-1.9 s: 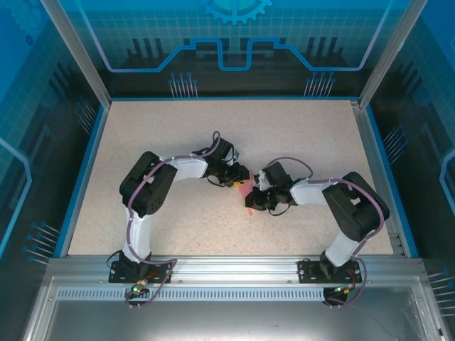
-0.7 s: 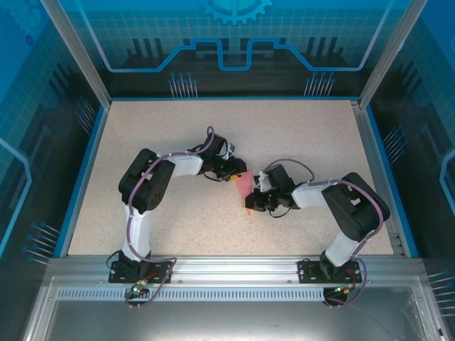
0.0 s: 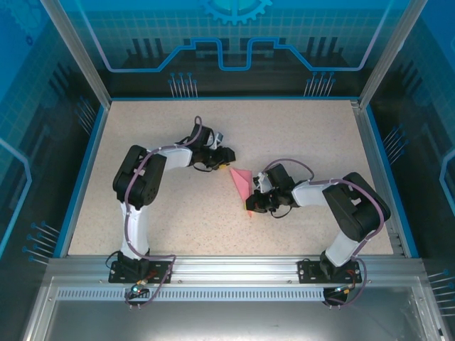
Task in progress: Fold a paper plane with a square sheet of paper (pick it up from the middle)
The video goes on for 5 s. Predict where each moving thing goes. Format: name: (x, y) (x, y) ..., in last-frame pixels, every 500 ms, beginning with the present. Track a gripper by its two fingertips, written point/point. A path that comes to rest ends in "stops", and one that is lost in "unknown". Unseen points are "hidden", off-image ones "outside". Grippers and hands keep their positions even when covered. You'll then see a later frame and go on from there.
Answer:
robot's left gripper: (229, 163)/(235, 160) (238, 167)/(244, 164) (241, 184)/(246, 181) (236, 178)/(241, 174) (232, 172)/(237, 169) (231, 159)/(237, 155) (243, 179)/(248, 176) (241, 185)/(246, 182) stops
robot's right gripper: (245, 208)/(246, 208) (245, 208)/(246, 208) (245, 208)/(245, 208) (246, 209)/(246, 209) (246, 210)/(246, 210) (246, 210)/(246, 210) (246, 209)/(246, 210) (245, 206)/(247, 206) (241, 208)/(243, 209) (248, 216)/(249, 217) (267, 202)/(271, 203)

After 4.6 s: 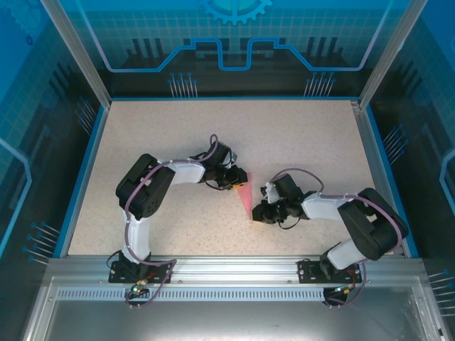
pink folded paper plane: (243, 185) (243, 186) (242, 186) (241, 186) (239, 187) (238, 188) (237, 188) (236, 189) (237, 186) (240, 178) (239, 177)
robot's left gripper: (241, 185)/(246, 182) (241, 184)/(248, 181) (238, 174)/(250, 174) (227, 182)/(240, 183) (220, 189)/(228, 189) (221, 188)/(229, 188) (222, 188)/(230, 188) (214, 184)/(221, 183) (201, 181)/(209, 179) (193, 181)/(201, 178) (185, 182)/(194, 179)
robot's right gripper: (252, 218)/(254, 218) (268, 202)/(272, 203) (267, 201)/(272, 203) (255, 196)/(260, 198) (243, 197)/(249, 199) (239, 199)/(247, 200) (238, 198)/(246, 198) (237, 198)/(242, 197) (238, 199)/(243, 198) (242, 183)/(243, 183) (239, 185)/(242, 185)

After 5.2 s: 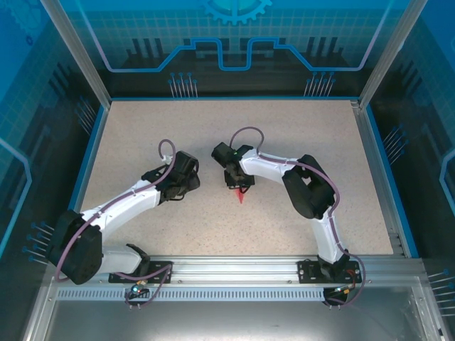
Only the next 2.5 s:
robot's left gripper: (184, 182)/(193, 179) (160, 174)/(174, 167) (125, 180)/(150, 170) (140, 164)/(165, 160) (143, 162)/(167, 160) (144, 162)/(167, 160)
robot's right gripper: (238, 185)/(242, 185) (254, 146)/(277, 145) (316, 170)/(342, 174) (294, 161)/(318, 158) (298, 158)/(322, 157) (299, 157)/(324, 156)

